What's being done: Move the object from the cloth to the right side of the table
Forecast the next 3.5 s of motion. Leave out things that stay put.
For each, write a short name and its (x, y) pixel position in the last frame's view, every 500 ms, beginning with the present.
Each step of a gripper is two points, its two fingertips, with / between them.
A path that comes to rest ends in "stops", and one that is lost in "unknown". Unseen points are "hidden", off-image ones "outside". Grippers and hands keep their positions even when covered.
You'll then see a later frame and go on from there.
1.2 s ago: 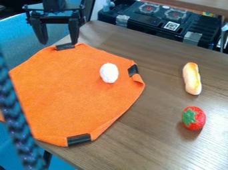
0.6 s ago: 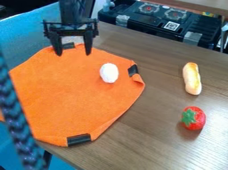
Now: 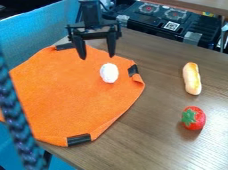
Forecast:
white toy ice cream cone: (109, 73) (109, 73) (109, 73) (107, 73) (121, 68) (142, 75) (149, 102) (153, 132)
black robot gripper: (84, 59)/(112, 57) (92, 67)/(120, 66) (96, 71)/(122, 70) (95, 74)/(118, 74) (109, 69)/(132, 70) (127, 75)/(155, 79) (134, 100)/(163, 109) (138, 127)/(167, 142)

